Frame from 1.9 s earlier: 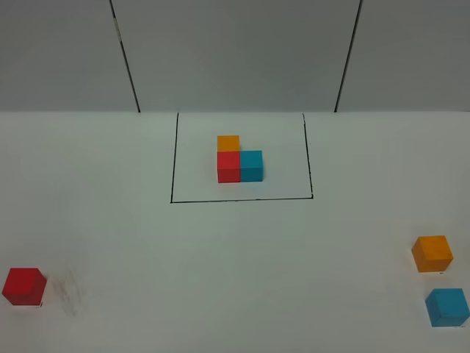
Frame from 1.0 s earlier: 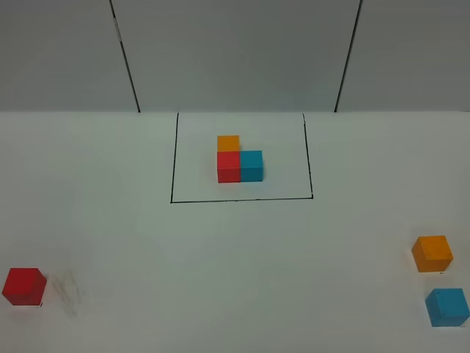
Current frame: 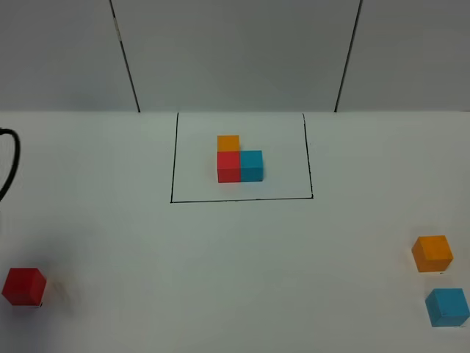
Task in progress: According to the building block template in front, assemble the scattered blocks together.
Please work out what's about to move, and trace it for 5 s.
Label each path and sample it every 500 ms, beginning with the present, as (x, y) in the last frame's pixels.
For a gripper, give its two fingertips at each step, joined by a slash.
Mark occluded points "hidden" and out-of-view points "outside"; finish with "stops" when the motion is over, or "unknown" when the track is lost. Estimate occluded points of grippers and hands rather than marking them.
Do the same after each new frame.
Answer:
red block: (24, 287) (24, 287) (24, 287) (24, 287) (22, 288) (20, 289) (19, 290) (32, 261) (142, 251) (211, 259) (213, 287)
left gripper: outside (30, 263)/(0, 265) (26, 274)/(0, 275) (30, 287)/(0, 288) (35, 288)/(0, 291) (38, 287)/(0, 291) (46, 288)/(0, 293) (48, 264)/(12, 257) (149, 262)/(134, 243) (213, 274)/(212, 249) (214, 300)/(215, 276)

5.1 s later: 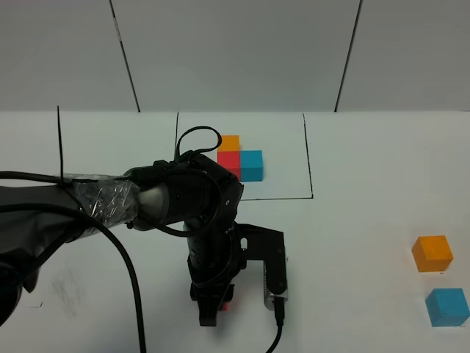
left gripper: (214, 304)/(216, 280) (214, 304)/(215, 280) (212, 313)/(213, 274) (169, 214)/(192, 192) outside outside outside outside outside outside outside

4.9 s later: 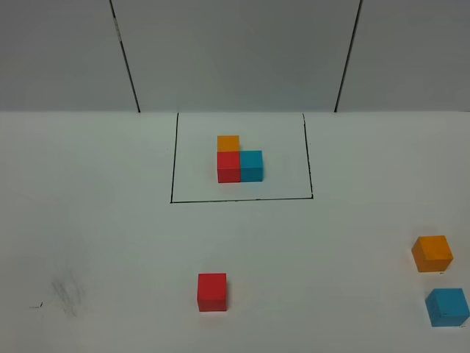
blue block: (447, 307) (447, 307) (447, 307) (447, 307) (447, 307) (447, 307) (447, 307) (448, 305) (450, 301) (452, 297) (451, 303)
right gripper: outside outside outside outside outside (463, 317)/(469, 318) (448, 309)/(469, 310) (436, 306)/(469, 306) (427, 308)/(469, 306) (417, 310)/(469, 306) (433, 313)/(469, 303)

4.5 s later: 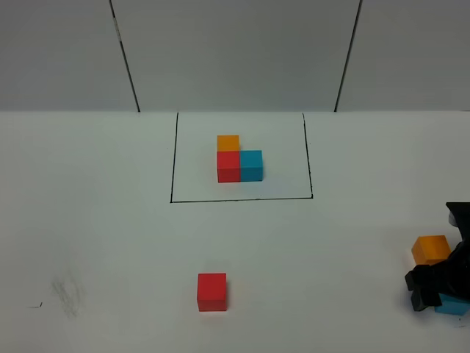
blue block: (452, 297) (451, 303) (457, 295) (387, 271) (317, 277) (286, 282) (272, 292) (264, 289) (252, 277) (245, 287) (245, 292)
right gripper: (417, 310)/(469, 306) (433, 313)/(469, 303) (452, 302)/(469, 287) (386, 286)/(399, 262) (319, 294)/(323, 268) (287, 297)/(288, 271) (274, 306)/(274, 280) (265, 303)/(265, 277) (255, 292)/(255, 266) (245, 299)/(247, 275) (243, 303)/(246, 280)

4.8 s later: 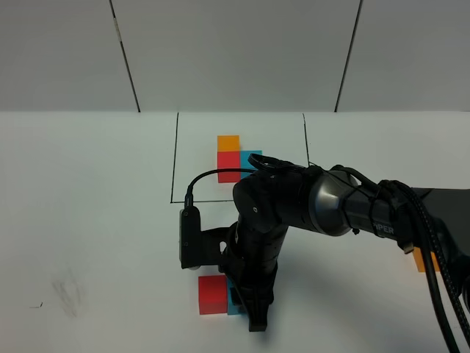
red block: (213, 295) (221, 290) (229, 285) (234, 280) stops
blue block: (242, 295) (249, 290) (257, 285) (261, 281) stops
right gripper: (239, 304)/(243, 282) (247, 301)/(250, 277) (254, 298)/(256, 273) (259, 296)/(261, 270) (268, 313)/(266, 266) (301, 241)/(282, 218) (408, 199)/(433, 190) (425, 217)/(469, 214) (413, 258)/(469, 255) (407, 253)/(466, 250) (405, 263)/(460, 258)

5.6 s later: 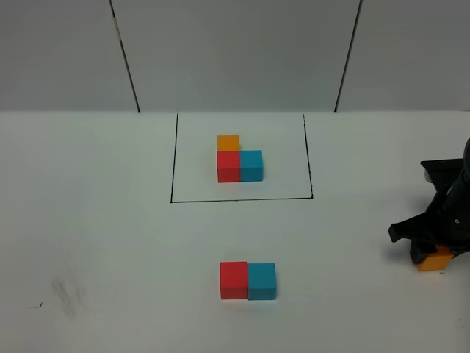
orange block: (433, 253) (363, 185) (291, 193) (264, 205) (243, 216) (239, 226) (235, 236) (236, 243) (236, 246) (234, 256) (234, 257)
right gripper: (416, 263)/(449, 253) (348, 197)/(384, 188) (273, 204)/(311, 193) (247, 216)/(283, 209) (225, 227)/(260, 223) (222, 237)/(255, 234) (219, 246)/(250, 245) (221, 254)/(252, 252) (222, 260)/(253, 258) (219, 267)/(250, 264) (217, 268)/(249, 264)

